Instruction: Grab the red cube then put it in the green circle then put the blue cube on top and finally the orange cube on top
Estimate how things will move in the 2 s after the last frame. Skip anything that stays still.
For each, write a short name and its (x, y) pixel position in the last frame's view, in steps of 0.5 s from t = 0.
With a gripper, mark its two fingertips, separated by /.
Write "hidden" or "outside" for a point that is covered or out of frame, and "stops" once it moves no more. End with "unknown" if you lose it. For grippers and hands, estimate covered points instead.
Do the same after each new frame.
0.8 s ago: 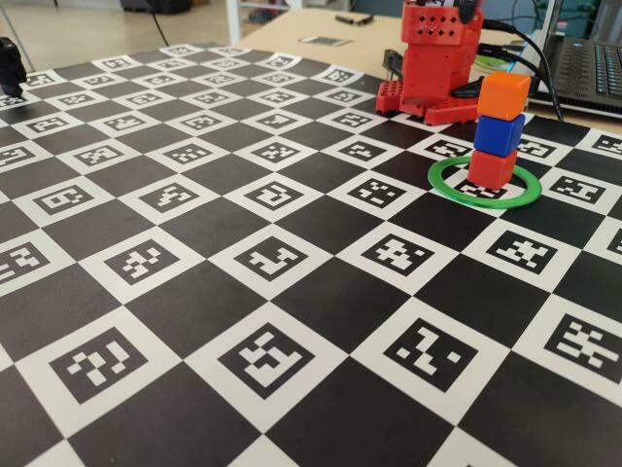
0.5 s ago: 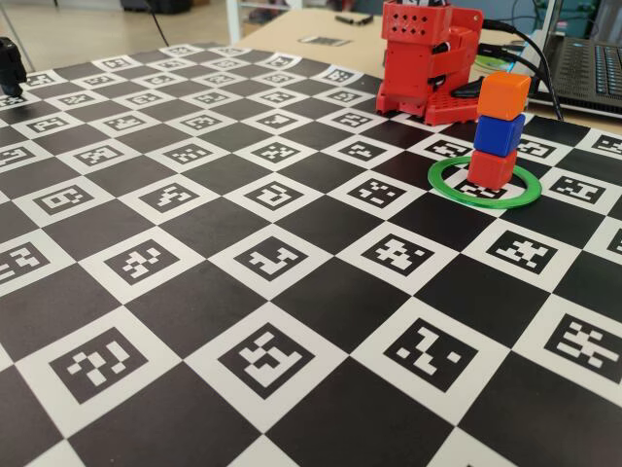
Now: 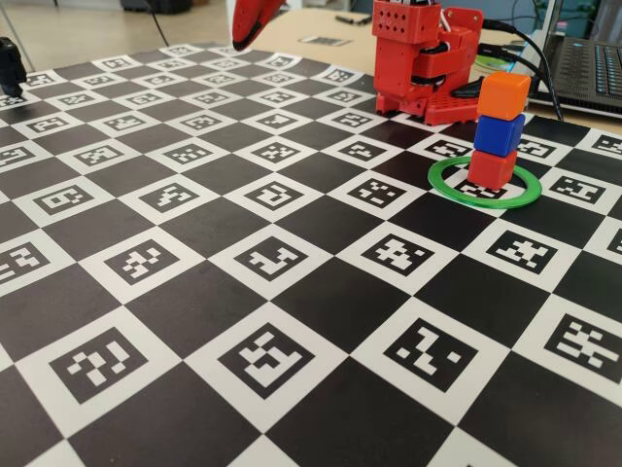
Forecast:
red robot gripper: (236, 48)/(240, 49) (258, 110)/(260, 111) (284, 119)/(289, 119) (311, 127)/(317, 127) (328, 132)/(333, 132)

